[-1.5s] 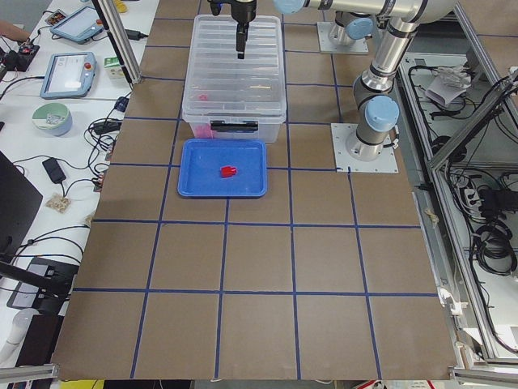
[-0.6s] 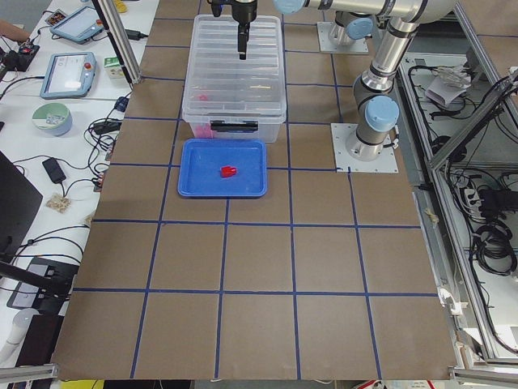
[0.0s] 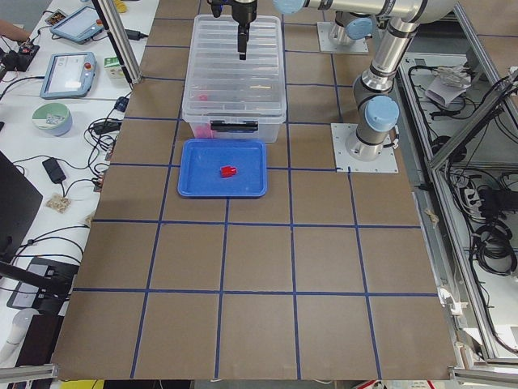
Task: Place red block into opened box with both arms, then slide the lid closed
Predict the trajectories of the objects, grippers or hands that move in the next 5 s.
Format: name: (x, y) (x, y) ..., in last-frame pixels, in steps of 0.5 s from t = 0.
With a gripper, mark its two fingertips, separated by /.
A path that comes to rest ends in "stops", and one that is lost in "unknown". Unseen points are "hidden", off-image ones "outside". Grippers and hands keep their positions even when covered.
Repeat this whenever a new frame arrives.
red block: (228, 171) (228, 171) (228, 171) (228, 171) (228, 171) (228, 171) (228, 171) (228, 171) (227, 159) (224, 143) (224, 127)
clear ribbed box lid: (236, 65) (236, 65) (236, 65) (236, 61) (236, 57) (236, 52) (237, 44) (238, 35) stops
left gripper: (243, 60)/(243, 57) (242, 63)/(242, 59) (241, 66)/(241, 60) (236, 94)/(236, 87) (230, 131)/(231, 123) (224, 168)/(225, 158) (226, 176)/(227, 165) (228, 182)/(229, 169) (226, 171)/(227, 159) (223, 151)/(223, 142) (221, 134)/(221, 127)

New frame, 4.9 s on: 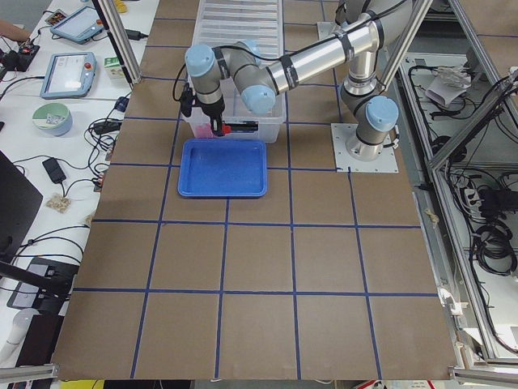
red block: (223, 129) (230, 120) (238, 110) (244, 108) (248, 113) hidden hidden hidden hidden hidden hidden
left gripper: (219, 135)/(220, 128) (227, 126)/(228, 119) (235, 116)/(236, 109) (241, 113)/(242, 107) (243, 117)/(244, 110) (243, 117)/(244, 109) (238, 109)/(239, 100) (235, 92)/(236, 83) (235, 70)/(236, 62) (237, 66)/(237, 59) (238, 65)/(238, 58)

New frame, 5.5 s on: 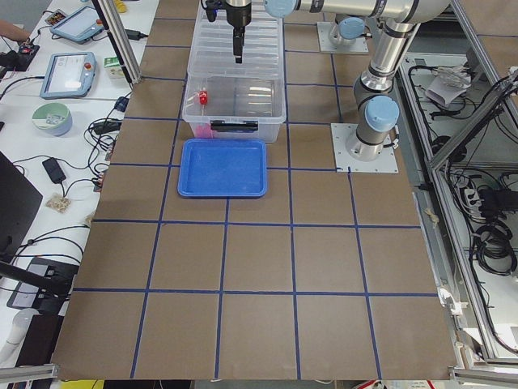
clear ribbed box lid: (238, 32) (238, 32) (238, 34) (237, 37) (237, 40) (237, 54) (236, 61) stops

